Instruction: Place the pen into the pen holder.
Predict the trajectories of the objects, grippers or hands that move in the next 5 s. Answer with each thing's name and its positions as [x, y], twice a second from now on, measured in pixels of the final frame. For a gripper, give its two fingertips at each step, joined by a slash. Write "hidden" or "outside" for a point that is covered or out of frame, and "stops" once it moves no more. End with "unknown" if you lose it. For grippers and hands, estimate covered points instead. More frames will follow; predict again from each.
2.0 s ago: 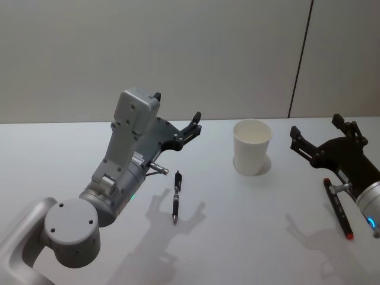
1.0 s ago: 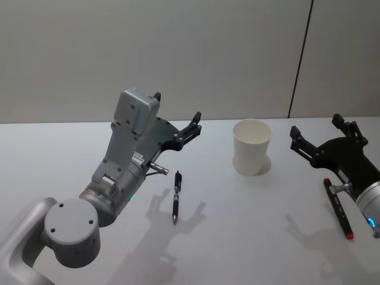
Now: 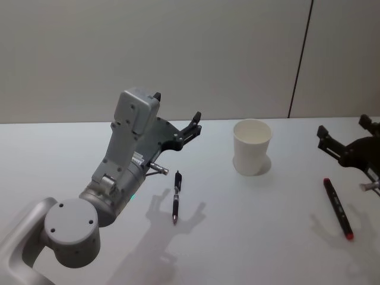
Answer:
robot's right gripper: [320, 131]/[361, 119] [331, 128]/[372, 117] [331, 134]/[371, 123] [326, 148]/[363, 139] [322, 162]/[358, 154] [319, 173]/[355, 168] [315, 176]/[350, 172] [311, 178]/[346, 174] [310, 181]/[345, 177] [311, 183]/[346, 179] [316, 185]/[341, 182]

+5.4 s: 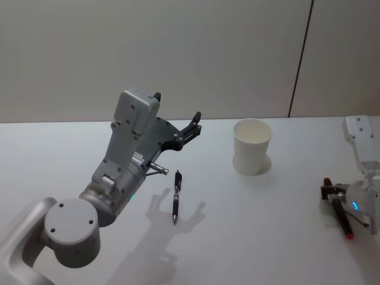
black marker with red ends: [338, 208] [338, 204] [337, 199] [336, 179] [333, 154] [324, 129] [312, 111] [299, 102] [285, 98] [271, 95] [265, 97]
robot's right gripper: [325, 190]/[336, 189] [328, 192]/[334, 191] [326, 181]/[333, 181] [326, 159]/[332, 158] [323, 131]/[330, 130] [317, 105]/[324, 104] [307, 87]/[314, 86] [294, 80]/[301, 79] [279, 76]/[286, 75] [266, 75]/[272, 73] [260, 75]/[266, 73]

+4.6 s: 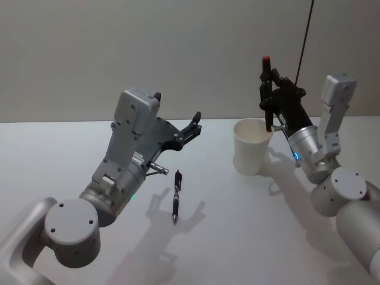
black marker with red ends: [268, 94] [265, 97] [262, 100] [260, 103] [255, 112] [245, 134] [246, 137] stops
robot's right gripper: [264, 74]/[270, 73] [259, 76]/[265, 74] [256, 80]/[263, 78] [256, 83]/[262, 81] [255, 84]/[262, 82] [249, 84]/[270, 78] [245, 85]/[279, 75] [251, 84]/[285, 75] [265, 83]/[297, 76] [279, 88]/[313, 80] [302, 97]/[337, 88]

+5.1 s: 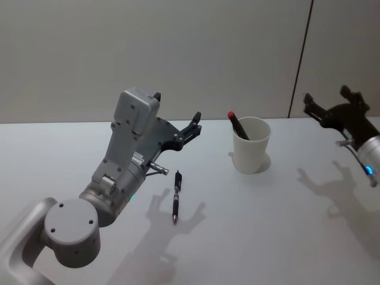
robot's left gripper: [158, 100]/[196, 119] [158, 100]/[196, 119] [158, 100]/[196, 119] [158, 100]/[196, 119] [157, 101]/[195, 120] [153, 117]/[191, 133] [148, 142]/[184, 155] [145, 166]/[181, 175] [150, 179]/[184, 188] [151, 185]/[184, 195] [150, 191]/[183, 200]
robot's right gripper: [307, 99]/[342, 90] [328, 111]/[365, 101] [345, 123]/outside [351, 129]/outside [353, 131]/outside stops

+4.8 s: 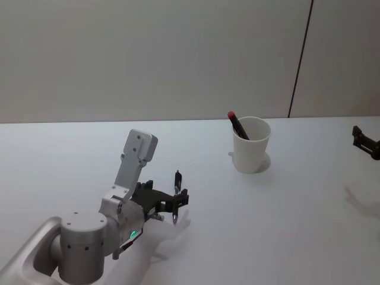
black and silver ballpoint pen: [176, 197] [176, 197] [176, 197] [176, 197] [176, 197] [175, 197] [175, 197] [173, 193] [166, 173] [175, 152] [188, 131]
robot's left gripper: [150, 189]/[183, 198] [150, 193]/[183, 203] [152, 196]/[184, 206] [155, 197]/[187, 207] [159, 199]/[187, 208] [165, 204]/[180, 209] [169, 209]/[174, 211] [165, 207]/[170, 208] [157, 185]/[162, 186] [158, 160]/[163, 162] [175, 141]/[180, 144]

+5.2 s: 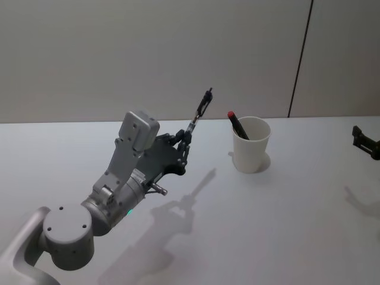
black and silver ballpoint pen: [194, 123] [218, 128] [242, 133] [264, 139] [279, 144] [285, 145] [288, 145] stops
robot's left gripper: [184, 137]/[188, 140] [204, 138]/[208, 142] [227, 145]/[231, 149] [249, 152]/[252, 157] [263, 156]/[266, 161] [270, 156]/[273, 161] stops
robot's right gripper: [354, 132]/outside [354, 132]/outside [354, 132]/outside [354, 132]/outside [354, 132]/outside [354, 132]/outside [353, 131]/outside [351, 132]/outside [347, 141]/[379, 132] [339, 157]/[364, 151] [332, 165]/[352, 160]

